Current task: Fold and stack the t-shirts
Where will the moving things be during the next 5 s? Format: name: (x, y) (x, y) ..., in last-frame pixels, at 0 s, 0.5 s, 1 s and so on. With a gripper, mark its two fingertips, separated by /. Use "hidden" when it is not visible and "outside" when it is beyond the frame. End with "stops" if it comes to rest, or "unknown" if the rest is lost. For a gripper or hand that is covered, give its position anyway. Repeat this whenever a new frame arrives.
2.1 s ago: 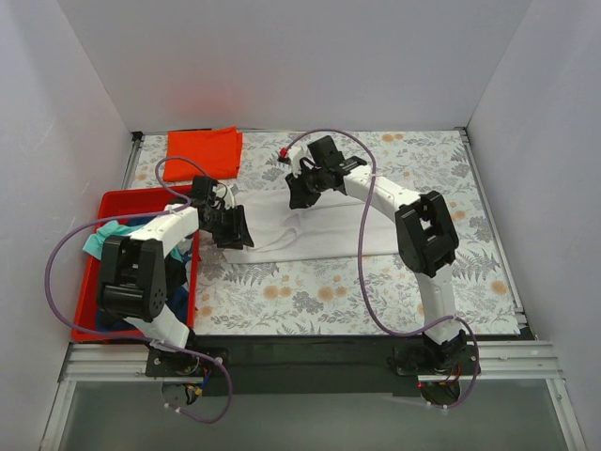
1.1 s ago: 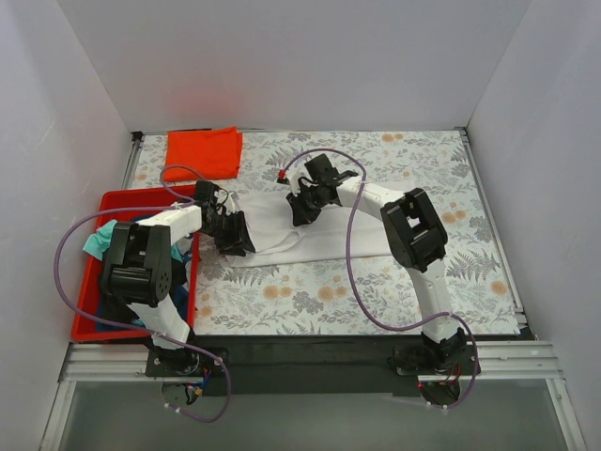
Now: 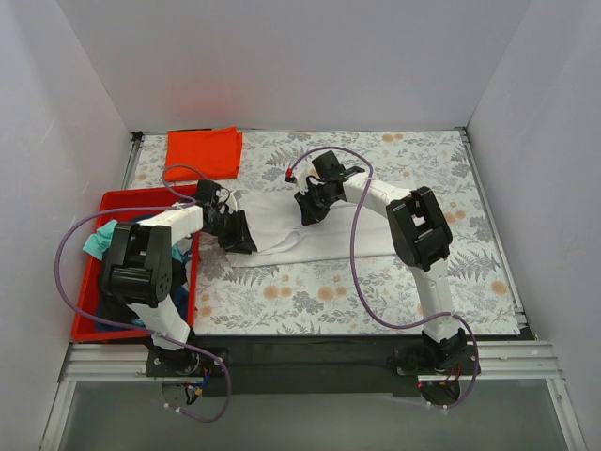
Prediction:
white t-shirt: (329, 225) (329, 225) (329, 225) (329, 225) (329, 225) (338, 225) (348, 228) (339, 237) (332, 239) (325, 226) (323, 220)
robot's left gripper: (251, 251)/(257, 249) (260, 237)/(262, 236) (258, 214)/(259, 213) (253, 208)/(257, 205) (264, 227)/(270, 227) (262, 244)/(265, 245) (278, 193)/(280, 194) (286, 188)/(290, 189) (288, 218)/(292, 219) (296, 193)/(300, 194) (280, 200)/(291, 208)
robot's right gripper: (303, 224)/(304, 223) (304, 224)/(304, 223) (305, 225)/(306, 224) (320, 219)/(322, 218) (360, 191)/(361, 189) (382, 210)/(384, 209) (382, 253)/(383, 252) (357, 240)/(358, 239) (361, 256)/(362, 256) (341, 256)/(343, 255) (348, 217)/(356, 205)

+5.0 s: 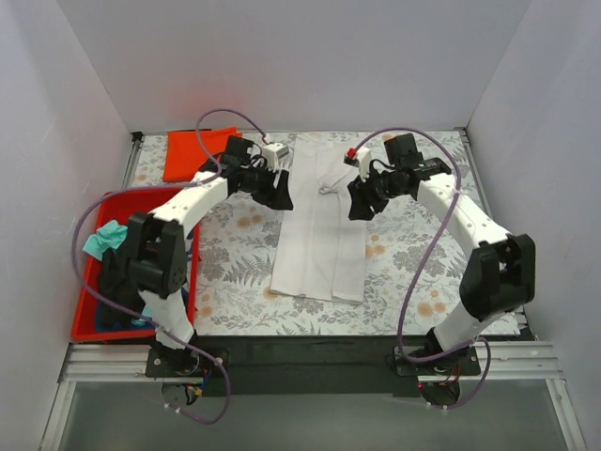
white t-shirt: (323, 220) (323, 220) (323, 220) (323, 220) (323, 221) (321, 224) (322, 210) (321, 201) (321, 197) stops
robot's left gripper: (281, 201)/(293, 207) (271, 270)/(272, 286) (275, 279)/(274, 296) (277, 283)/(275, 300) (284, 289)/(284, 291) (290, 282)/(290, 285) (296, 228)/(296, 230) (300, 199)/(300, 201) (300, 193)/(300, 195) (298, 189)/(299, 194) (278, 162)/(284, 175)
robot's right gripper: (348, 217)/(356, 206) (351, 294)/(352, 282) (356, 303)/(356, 290) (355, 306)/(354, 293) (345, 295)/(345, 295) (351, 293)/(351, 293) (348, 240)/(348, 240) (350, 211)/(350, 211) (349, 201)/(349, 201) (352, 204)/(351, 200) (356, 184)/(357, 175)

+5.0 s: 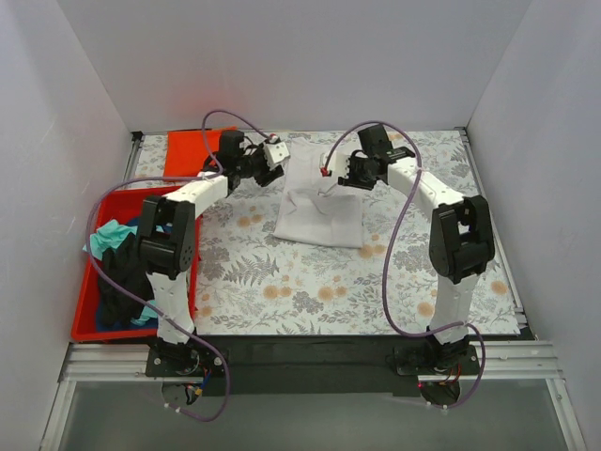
white t-shirt: (321, 195) (321, 195) (321, 195) (321, 194) (319, 187) (317, 232) (315, 262) (313, 254) (311, 244) (314, 254) (316, 290)
robot's left gripper: (280, 161)/(285, 174) (283, 217)/(285, 231) (283, 230)/(283, 243) (283, 235)/(283, 237) (284, 221)/(284, 222) (283, 255)/(282, 257) (276, 264)/(276, 266) (274, 227)/(274, 229) (273, 223)/(273, 224) (278, 238)/(278, 239) (278, 249)/(280, 259)
robot's right gripper: (356, 185)/(356, 175) (347, 236)/(347, 228) (351, 250)/(351, 244) (351, 243)/(351, 243) (357, 222)/(357, 222) (359, 266)/(359, 266) (361, 267)/(361, 267) (352, 226)/(352, 226) (341, 218)/(341, 218) (348, 241)/(348, 241) (347, 268)/(350, 259)

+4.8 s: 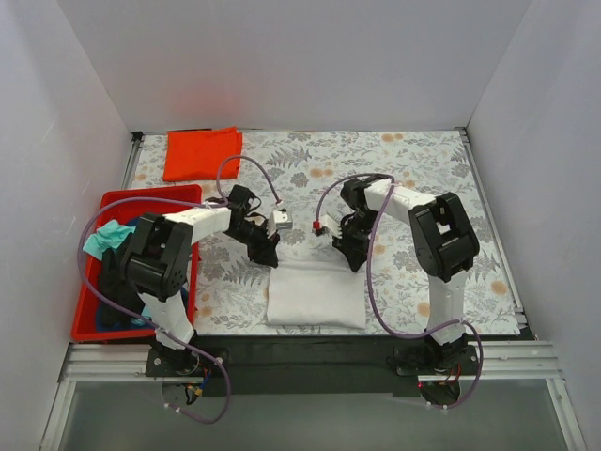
robot's left gripper: (277, 262)/(278, 265) (301, 240)/(302, 253) (317, 255)/(319, 263) (319, 259)/(320, 268) (319, 266)/(319, 268) (319, 262)/(319, 263) (321, 251)/(321, 253) (318, 245)/(318, 251) (289, 228)/(293, 239) (277, 244)/(284, 253) (274, 251)/(277, 254)
robot's right gripper: (353, 270)/(353, 269) (340, 228)/(341, 227) (320, 235)/(320, 235) (317, 242)/(317, 242) (315, 256)/(315, 256) (312, 270)/(312, 270) (312, 272)/(312, 272) (313, 269)/(313, 269) (315, 233)/(319, 228) (351, 254)/(357, 244) (354, 257)/(355, 254)

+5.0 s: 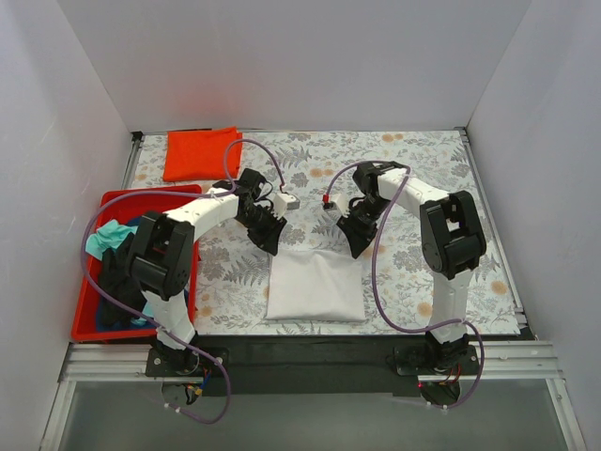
white t-shirt: (316, 285) (316, 285) (313, 278) (315, 254) (317, 244) stops
robot's left gripper: (274, 251)/(277, 254) (273, 253)/(275, 255) (266, 245)/(267, 246) (274, 225)/(275, 226) (275, 213)/(293, 215) (301, 265)/(314, 253) (291, 274)/(301, 259) (286, 251)/(297, 242) (263, 214)/(276, 206) (248, 218)/(268, 208) (223, 203)/(249, 193)
robot's right gripper: (354, 257)/(355, 254) (354, 256)/(355, 255) (352, 248)/(352, 248) (355, 224)/(355, 224) (341, 213)/(353, 201) (320, 260)/(330, 265) (328, 269)/(336, 278) (326, 244)/(334, 242) (302, 261)/(310, 266) (306, 248)/(314, 245) (285, 260)/(290, 248)

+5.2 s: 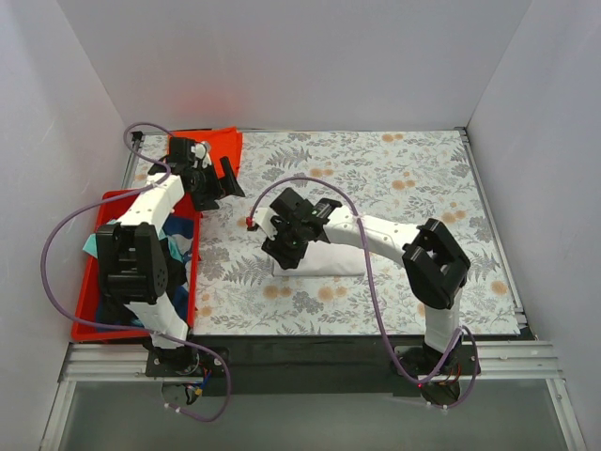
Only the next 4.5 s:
white t-shirt: (317, 244) (317, 244) (317, 244) (318, 243) (318, 243) (315, 242) (299, 230) (271, 199) (250, 170) (233, 149)
robot's left gripper: (218, 207)/(244, 194) (216, 212)/(239, 197) (223, 218)/(243, 203) (247, 228)/(266, 210) (267, 248)/(282, 225) (286, 238)/(292, 227) (277, 209)/(278, 209) (250, 170)/(252, 170) (236, 142)/(238, 142) (221, 130)/(223, 131)
robot's right gripper: (283, 267)/(287, 254) (276, 280)/(279, 269) (277, 273)/(277, 273) (279, 252)/(279, 252) (278, 253)/(278, 253) (277, 255)/(277, 255) (300, 244)/(308, 231) (337, 244)/(354, 222) stops

